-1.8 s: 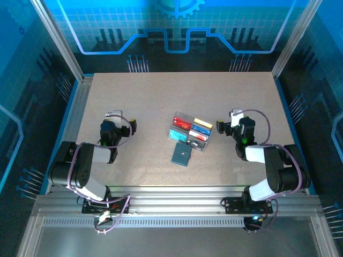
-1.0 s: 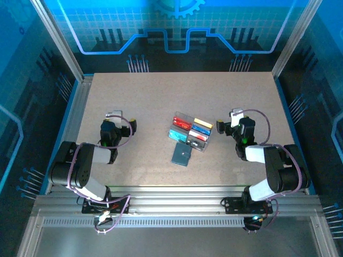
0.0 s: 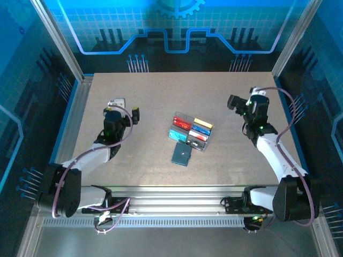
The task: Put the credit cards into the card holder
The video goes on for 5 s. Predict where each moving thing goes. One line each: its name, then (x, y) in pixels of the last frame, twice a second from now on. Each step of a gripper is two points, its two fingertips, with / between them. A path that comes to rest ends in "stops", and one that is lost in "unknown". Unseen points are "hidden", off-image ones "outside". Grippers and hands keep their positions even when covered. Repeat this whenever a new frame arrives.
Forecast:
clear plastic stand with colorful cards: (191, 132) (191, 132) (194, 130) (197, 128) (203, 127) stops
yellow credit card: (203, 124) (203, 124) (207, 123) (210, 123) (217, 123) stops
robot's left gripper: (114, 108)/(133, 108) (151, 123)/(156, 122) (171, 140)/(171, 140) (178, 133)/(179, 133) (189, 130)/(189, 130) (178, 135)/(178, 135) (176, 147)/(177, 147) (176, 148)/(176, 148) stops
robot's right gripper: (234, 97)/(253, 103) (232, 118)/(243, 125) (232, 134)/(232, 134) (225, 139)/(225, 139) (217, 143)/(218, 143) (198, 146)/(204, 146) (183, 146)/(189, 145) (180, 152)/(186, 151) (179, 153)/(185, 152) (182, 153)/(182, 153) (184, 154)/(184, 154)

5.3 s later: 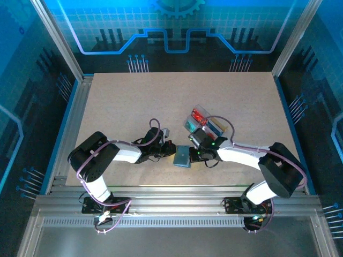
robot's left gripper: (175, 150)/(175, 150) (175, 150)/(175, 150) (175, 150)/(175, 150) (175, 150)/(175, 150) (175, 150)/(175, 150) (175, 150)/(175, 150) (175, 150)/(175, 150) (175, 150)/(175, 150) (174, 151)/(174, 151) (162, 152)/(165, 151) (148, 155)/(151, 153)
robot's right gripper: (193, 156)/(194, 156) (203, 155)/(208, 154) (182, 149)/(184, 149) (183, 152)/(188, 153) (185, 154)/(191, 155) (185, 152)/(191, 152) (184, 153)/(189, 153) (184, 154)/(187, 153) (180, 149)/(180, 149) (187, 147)/(188, 147) (173, 149)/(174, 149)

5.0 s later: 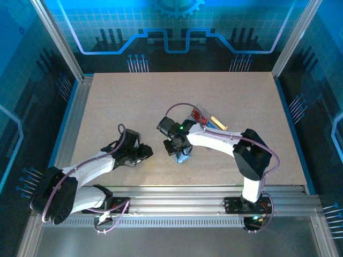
robot's left gripper: (148, 155)/(152, 153) (143, 156)/(147, 154) (153, 147)/(153, 147) (164, 148)/(165, 148) (164, 150)/(165, 150) (164, 150)/(165, 150) (165, 150)/(165, 150) (165, 150)/(166, 150) (167, 150)/(167, 150) (168, 149)/(168, 149) (165, 138)/(165, 137)
robot's right gripper: (173, 149)/(174, 149) (162, 155)/(168, 153) (163, 157)/(167, 156) (167, 156)/(168, 156) (176, 143)/(180, 142) (179, 148)/(185, 145) (179, 148)/(183, 146) (180, 148)/(180, 148) (168, 153)/(174, 152) (171, 160)/(177, 159) (167, 159)/(172, 158)

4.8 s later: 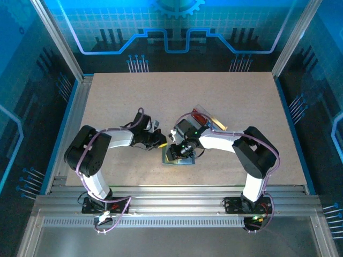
robot's left gripper: (167, 143)/(167, 143) (163, 134)/(163, 134) (163, 136)/(163, 136) (177, 134)/(177, 134) (175, 143)/(176, 143) (169, 152)/(169, 152) stops
robot's right gripper: (169, 159)/(173, 159) (162, 153)/(168, 152) (167, 151)/(172, 150) (185, 144)/(188, 143) (213, 127)/(226, 126) (217, 123)/(230, 120) (216, 120)/(227, 117) (219, 119)/(225, 117) (221, 118)/(224, 117) (222, 118)/(223, 118) (221, 117)/(221, 117)

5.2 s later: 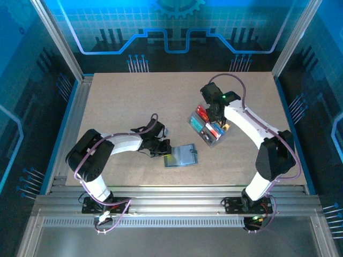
yellow credit card: (221, 121) (219, 119) (207, 126) (188, 141) (182, 149) (181, 150) (180, 153) (179, 158) (178, 158) (176, 158) (175, 158)
robot's right gripper: (220, 116)/(220, 116) (223, 113)/(223, 113) (208, 115)/(208, 115) (189, 140)/(189, 140) (184, 148)/(184, 148) (184, 147)/(184, 147) (183, 150)/(183, 150) (184, 155)/(184, 155) (182, 154)/(182, 154) (182, 154)/(182, 154) (179, 154)/(179, 154)

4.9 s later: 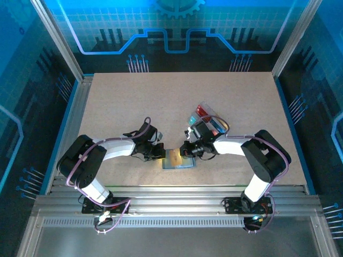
robot's right gripper: (180, 154)/(180, 154) (177, 155)/(177, 156) (176, 156)/(183, 155) (185, 155)/(191, 153) (183, 158)/(185, 158) (193, 155)/(196, 154) (191, 150)/(196, 148) (176, 148)/(181, 146) (181, 152)/(186, 150) stops

